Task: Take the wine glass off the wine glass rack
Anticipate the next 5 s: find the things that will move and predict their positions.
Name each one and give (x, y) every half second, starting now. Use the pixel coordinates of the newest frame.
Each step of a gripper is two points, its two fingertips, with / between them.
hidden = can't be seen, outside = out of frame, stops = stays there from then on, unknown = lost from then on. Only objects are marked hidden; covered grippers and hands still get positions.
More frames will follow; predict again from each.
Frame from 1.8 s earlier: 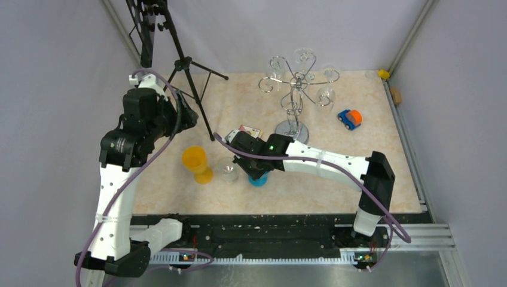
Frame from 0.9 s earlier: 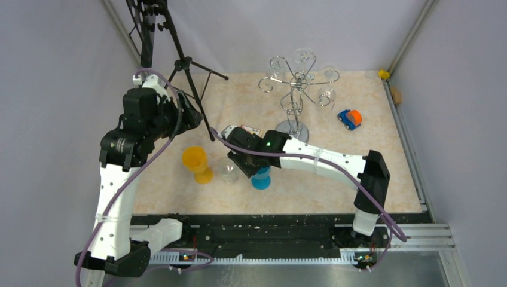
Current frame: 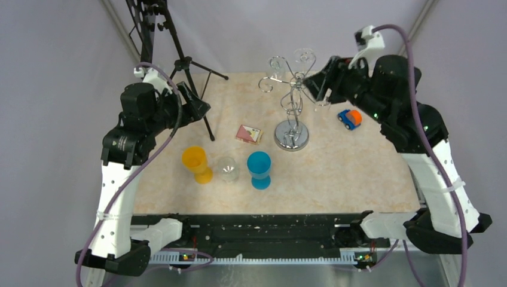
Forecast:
tall clear wine glass: (323, 90) (326, 90) (324, 90) (326, 90) (333, 88) (338, 86) (335, 86) (328, 84) (327, 80) (335, 76) (358, 83)
robot's right gripper: (304, 79)/(319, 78) (340, 71)/(347, 76) (337, 69)/(340, 71) (333, 67)/(336, 69) (335, 64)/(335, 64) (340, 65)/(340, 65) (337, 66)/(337, 66) (332, 65)/(332, 65) (329, 60)/(329, 60) (336, 51)/(336, 51) (365, 59)/(365, 59)

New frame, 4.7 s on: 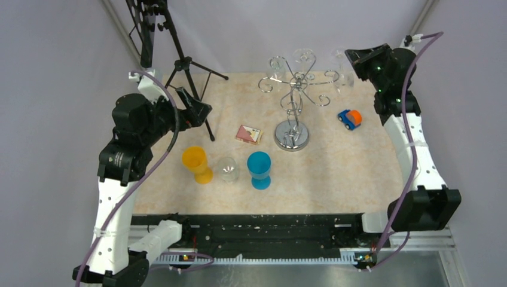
tall clear wine glass: (342, 74) (353, 104) (342, 135) (329, 142) (322, 142) (319, 144) (318, 144) (317, 139) (302, 105) (297, 90) (299, 86)
robot's left gripper: (188, 110)/(210, 105) (211, 104)/(227, 105) (266, 121)/(272, 137) (304, 142)/(307, 161) (323, 132)/(324, 151) (331, 136)/(330, 144) (331, 140)/(331, 141) (331, 133)/(331, 134) (305, 81)/(305, 82) (288, 62)/(288, 62) (291, 61)/(291, 61)
robot's right gripper: (348, 52)/(348, 52) (368, 75)/(368, 75) (353, 119)/(353, 119) (341, 123)/(341, 123) (337, 121)/(337, 121) (334, 122)/(334, 122) (334, 121)/(334, 121) (344, 114)/(340, 123) (344, 114)/(340, 123) (345, 104)/(336, 111) (322, 101)/(315, 104)

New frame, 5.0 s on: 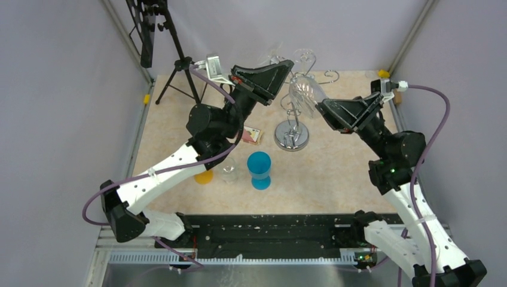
tall clear wine glass: (299, 86) (299, 84) (299, 82) (300, 82) (304, 84) (311, 103) (312, 132) (311, 150) (301, 162) (294, 169) (293, 169)
robot's left gripper: (291, 61)/(291, 61) (285, 58)/(285, 58) (284, 61)/(287, 64) (279, 71)/(288, 86) (263, 99)/(277, 117) (239, 96)/(260, 111) (236, 96)/(258, 112) (235, 97)/(258, 112) (232, 98)/(256, 112) (227, 97)/(252, 109) (223, 96)/(249, 107)
robot's right gripper: (323, 100)/(316, 102) (321, 95)/(318, 95) (322, 94)/(322, 94) (323, 94)/(323, 94) (323, 94)/(323, 94) (326, 111)/(326, 111) (318, 135)/(318, 135) (314, 152)/(314, 152) (299, 164)/(299, 164) (290, 173)/(290, 173) (286, 174)/(286, 174)

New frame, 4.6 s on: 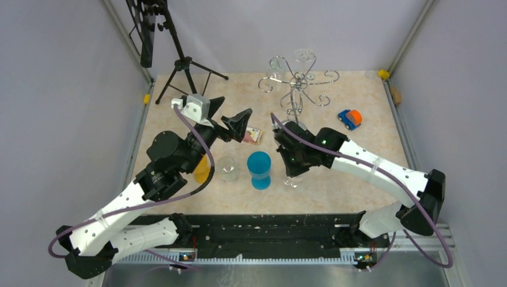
robot's left gripper: (226, 97)/(251, 109) (223, 96)/(248, 107) (221, 96)/(247, 106) (222, 96)/(250, 104) (226, 70)/(247, 68) (253, 72)/(268, 66) (266, 63)/(271, 59) (270, 62)/(271, 61) (268, 62)/(269, 61) (268, 60)/(269, 60) (267, 56)/(268, 55)
robot's right gripper: (290, 173)/(290, 173) (286, 174)/(286, 174) (283, 174)/(289, 171) (278, 156)/(287, 152) (298, 127)/(306, 124) stops

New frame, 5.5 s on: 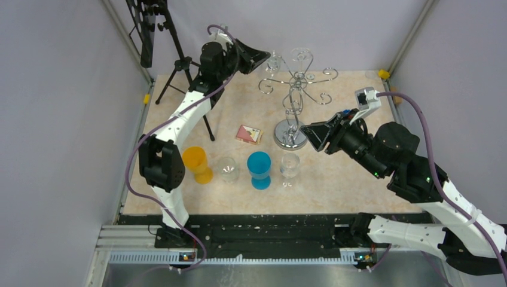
short-stemmed clear wine glass: (273, 65) (274, 65) (276, 65) (279, 71) (274, 75) (263, 73) (257, 69) (261, 62) (278, 64) (289, 65) (291, 67)
robot's left gripper: (269, 54)/(269, 53) (269, 53)/(270, 53) (271, 53)/(271, 52) (277, 62)/(277, 61) (273, 68)/(274, 68) (262, 65)/(262, 65) (251, 61)/(251, 61) (248, 48)/(248, 48) (252, 46)/(252, 46) (262, 45)/(261, 45) (263, 47)/(262, 46)
robot's right gripper: (302, 126)/(310, 124) (302, 126)/(309, 124) (302, 126)/(310, 124) (303, 127)/(310, 124) (301, 127)/(309, 125) (301, 127)/(313, 124) (300, 124)/(313, 122) (287, 106)/(296, 106) (296, 80)/(299, 85) (302, 76)/(303, 77) (305, 84)/(304, 80)

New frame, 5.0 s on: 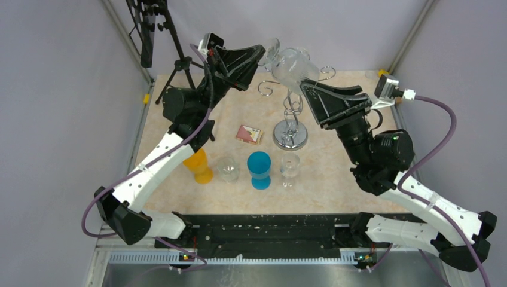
short-stemmed clear wine glass: (291, 67) (294, 70) (312, 67) (348, 72) (373, 99) (354, 135) (333, 158) (320, 169) (317, 174) stops
robot's left gripper: (263, 47)/(262, 46) (261, 49)/(260, 48) (275, 52)/(256, 41) (246, 47)/(250, 45) (235, 74)/(250, 77) (229, 84)/(246, 87) (228, 87)/(244, 91) (227, 89)/(244, 92) (226, 88)/(243, 92) (225, 88)/(242, 91) (231, 83)/(246, 86)
robot's right gripper: (304, 83)/(304, 79) (304, 88)/(304, 88) (306, 83)/(306, 83) (358, 74)/(358, 74) (373, 105)/(374, 105) (341, 138)/(342, 138) (319, 169)/(319, 169) (312, 173)/(312, 173) (308, 174)/(309, 174) (304, 169)/(310, 169) (302, 148)/(313, 148)

